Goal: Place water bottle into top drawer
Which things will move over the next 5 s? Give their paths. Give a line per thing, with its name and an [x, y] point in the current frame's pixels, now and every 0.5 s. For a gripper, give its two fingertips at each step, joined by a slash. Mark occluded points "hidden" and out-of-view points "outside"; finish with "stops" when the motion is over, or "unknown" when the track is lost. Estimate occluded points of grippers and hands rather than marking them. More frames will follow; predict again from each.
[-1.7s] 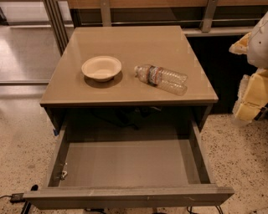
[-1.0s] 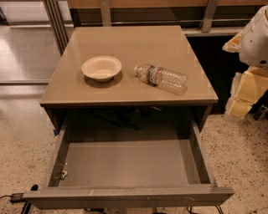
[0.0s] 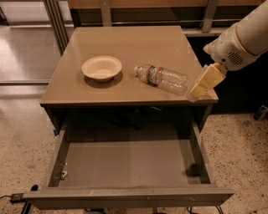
clear plastic water bottle: [162, 79] [162, 79] [162, 79] [162, 79] [162, 79] [161, 78] [160, 78] [163, 78] [172, 79] [182, 87] [191, 94]
robot gripper: [190, 99]/[203, 49] [187, 99]/[201, 50] [175, 98]/[190, 55] [163, 97]/[179, 63] [161, 96]/[176, 67] [161, 94]/[174, 70] [162, 88]/[170, 74] [165, 88]/[173, 73] [175, 90]/[183, 71] [185, 100]/[195, 78] [194, 110]/[206, 85]

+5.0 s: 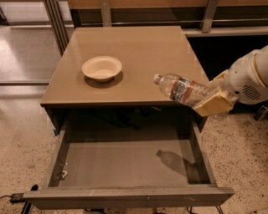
clear plastic water bottle: [191, 94] [178, 114] [164, 134] [152, 147] [143, 145] [139, 133] [136, 138] [132, 145] stops
robot gripper: [194, 110]/[206, 85] [181, 128]/[191, 106] [167, 147]/[176, 127] [155, 159]/[162, 141] [144, 157]/[153, 141] [140, 144]/[148, 130] [137, 149]/[145, 135] [134, 155]/[142, 141] stops

